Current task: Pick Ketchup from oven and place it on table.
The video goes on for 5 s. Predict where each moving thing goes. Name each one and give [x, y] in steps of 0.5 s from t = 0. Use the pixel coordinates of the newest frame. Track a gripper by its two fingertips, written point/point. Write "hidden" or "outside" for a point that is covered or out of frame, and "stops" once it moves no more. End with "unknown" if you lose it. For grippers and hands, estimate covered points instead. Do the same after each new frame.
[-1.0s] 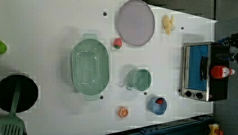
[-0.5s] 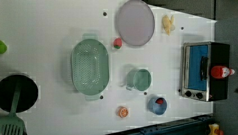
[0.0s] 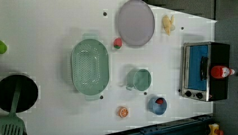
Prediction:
red ketchup bottle: [222, 72] [222, 72] [222, 72] [222, 73] [228, 73] [232, 67] [213, 68] [185, 72] [161, 74] [157, 72] [157, 66]
black robot gripper: outside [236, 54]/[228, 72] [232, 59]/[227, 76] [227, 64]/[226, 80] [231, 68]/[229, 80] outside outside outside [159, 68]/[161, 79] [155, 65]/[159, 77] [164, 59]/[170, 75]

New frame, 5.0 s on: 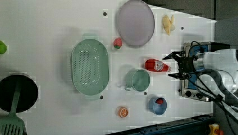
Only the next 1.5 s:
black robot gripper: [163, 59]/[168, 75] [186, 56]/[191, 75] [210, 52]/[214, 74] [226, 50]/[231, 74]

